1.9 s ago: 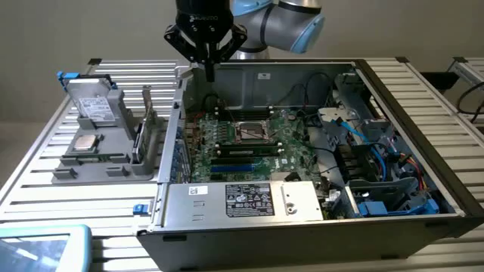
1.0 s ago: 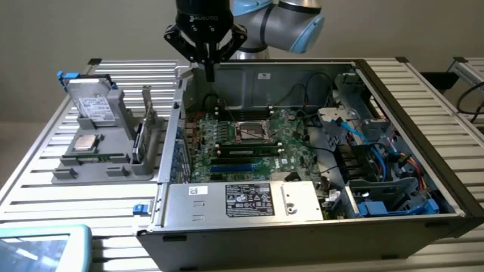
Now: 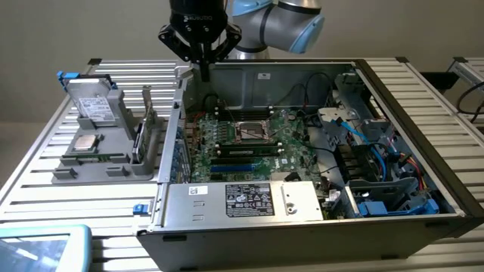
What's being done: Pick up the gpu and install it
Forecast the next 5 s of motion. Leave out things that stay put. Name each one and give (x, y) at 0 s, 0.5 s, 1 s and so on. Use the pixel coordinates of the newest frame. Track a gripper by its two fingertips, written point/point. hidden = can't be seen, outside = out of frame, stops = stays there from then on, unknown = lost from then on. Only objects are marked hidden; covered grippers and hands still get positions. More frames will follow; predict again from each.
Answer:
gripper: (205, 78)/(205, 78) (196, 78)/(196, 78) (183, 78)/(183, 78) (173, 79)/(173, 79) (164, 80)/(164, 80) (155, 82)/(155, 82) (147, 86)/(147, 86) (140, 89)/(140, 89) (135, 91)/(135, 91) stops

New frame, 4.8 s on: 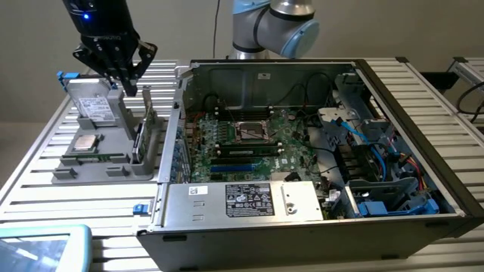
gripper: (132, 92)/(132, 92) (132, 92)/(132, 92) (132, 92)/(132, 92) (135, 92)/(130, 92) (140, 92)/(125, 92) (138, 94)/(123, 94) (137, 95)/(123, 95) (137, 96)/(123, 96) (138, 95)/(124, 95) (138, 96)/(124, 96) (140, 99)/(122, 99)

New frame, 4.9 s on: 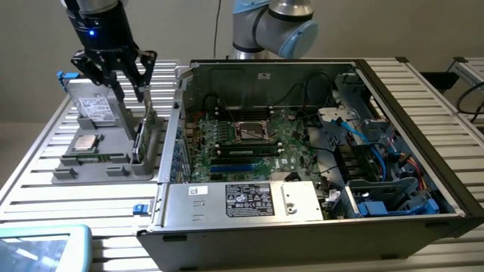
gripper: (139, 98)/(123, 98) (141, 102)/(123, 102) (141, 105)/(123, 105) (140, 109)/(123, 109) (141, 113)/(124, 113) (142, 117)/(125, 117) (143, 121)/(126, 121) (144, 123)/(127, 123) (145, 126)/(128, 126) (148, 128)/(127, 128) (149, 130)/(129, 129)

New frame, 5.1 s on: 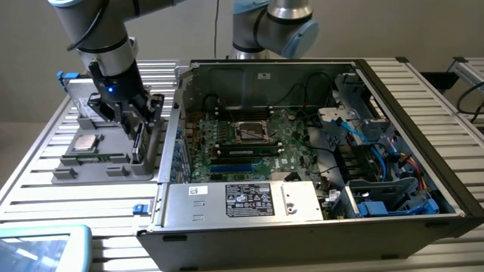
gripper: (149, 130)/(129, 130) (149, 130)/(129, 130) (150, 133)/(130, 133) (150, 134)/(131, 134) (151, 134)/(131, 134) (151, 134)/(132, 134) (151, 134)/(132, 134) (146, 135)/(136, 135) stops

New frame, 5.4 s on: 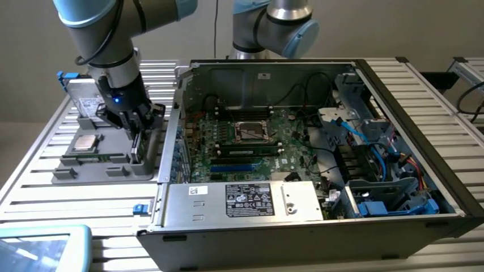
graphics card with metal bracket: (141, 134) (141, 134) (140, 131) (138, 126) (135, 119) (133, 112) (131, 104) (129, 96) (133, 87) (140, 79) (147, 71)
gripper: (145, 135)/(137, 135) (145, 135)/(137, 135) (143, 132)/(136, 132) (141, 126)/(133, 126) (139, 118)/(130, 118) (136, 110)/(127, 110) (132, 102)/(124, 102) (132, 93)/(122, 93) (133, 83)/(124, 83) (137, 72)/(127, 72) (144, 62)/(134, 61)

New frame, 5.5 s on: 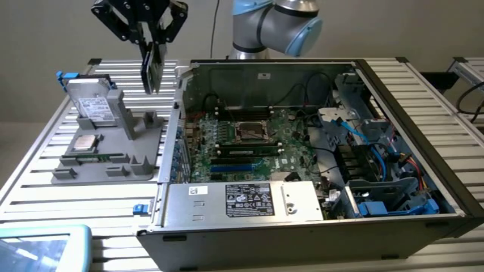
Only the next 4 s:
graphics card with metal bracket: (154, 63) (164, 62) (178, 62) (193, 61) (206, 62) (220, 62) (233, 63) (245, 65) (255, 66)
gripper: (156, 59)/(146, 58) (169, 57)/(159, 57) (182, 57)/(172, 56) (195, 56)/(185, 56) (208, 56)/(199, 56) (221, 57)/(212, 56) (234, 58)/(225, 57) (247, 60)/(237, 59) (256, 62)/(247, 61)

